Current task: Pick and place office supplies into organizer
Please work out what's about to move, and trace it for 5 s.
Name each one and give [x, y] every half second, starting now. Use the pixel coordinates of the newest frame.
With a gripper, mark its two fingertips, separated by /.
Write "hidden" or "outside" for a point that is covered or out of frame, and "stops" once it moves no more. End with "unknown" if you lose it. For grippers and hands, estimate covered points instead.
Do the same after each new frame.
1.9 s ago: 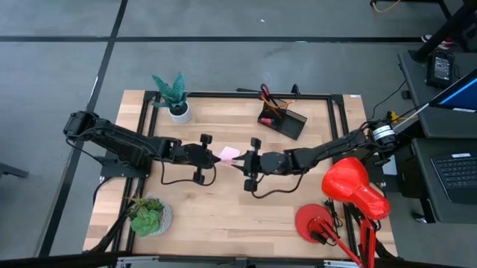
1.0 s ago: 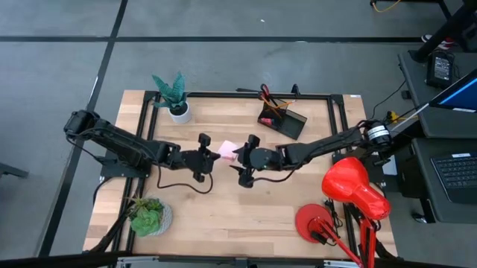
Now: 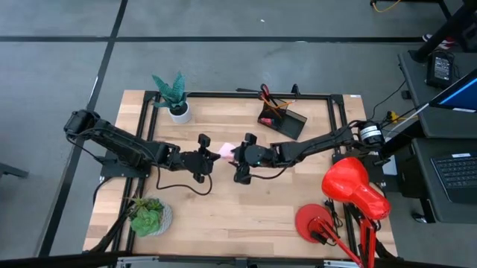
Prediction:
pink sticky note pad: [228, 153] [228, 155] [227, 157] [242, 152] [261, 145] [281, 139] [291, 130] [294, 125] [292, 126] stops
robot's left gripper: [220, 156]/[220, 156] [220, 156]/[220, 156] [220, 156]/[220, 157] [215, 150]/[215, 151] [208, 143]/[208, 143] [210, 143]/[210, 143] stops
robot's right gripper: [229, 163]/[231, 152] [229, 159]/[230, 155] [230, 159]/[230, 159] [241, 152]/[241, 151] [262, 149]/[262, 148] [284, 140]/[284, 140] [291, 132]/[291, 132] [293, 126]/[293, 126] [291, 127]/[292, 127] [289, 130]/[291, 126] [291, 129]/[293, 122]

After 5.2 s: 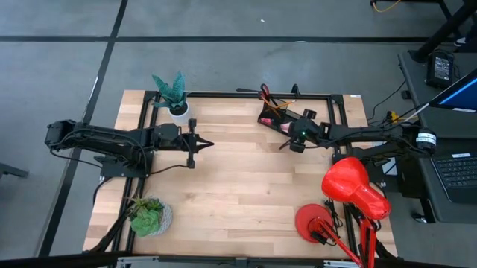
robot's left gripper: [214, 144]/[214, 144] [214, 144]/[214, 144] [214, 146]/[214, 146] [205, 137]/[205, 137] [193, 129]/[193, 129] [183, 127]/[183, 127] [185, 128]/[185, 128] [186, 130]/[186, 130] [187, 131]/[187, 131] [188, 135]/[188, 135] [189, 142]/[189, 142]
robot's right gripper: [290, 130]/[293, 122] [289, 128]/[293, 119] [279, 127]/[282, 119] [277, 135]/[277, 134] [267, 144]/[267, 144] [265, 141]/[265, 141] [264, 145]/[264, 145] [289, 140]/[289, 140] [293, 145]/[293, 145] stops

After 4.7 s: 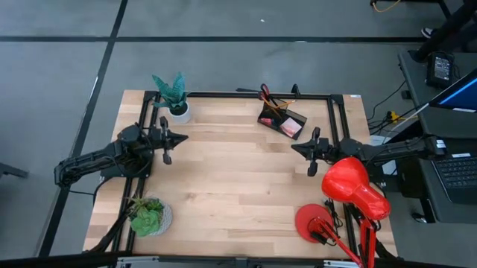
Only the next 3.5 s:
robot's right gripper: [291, 147]/[291, 146] [294, 150]/[294, 149] [294, 151]/[294, 151] [292, 156]/[292, 155] [301, 161]/[301, 160] stops

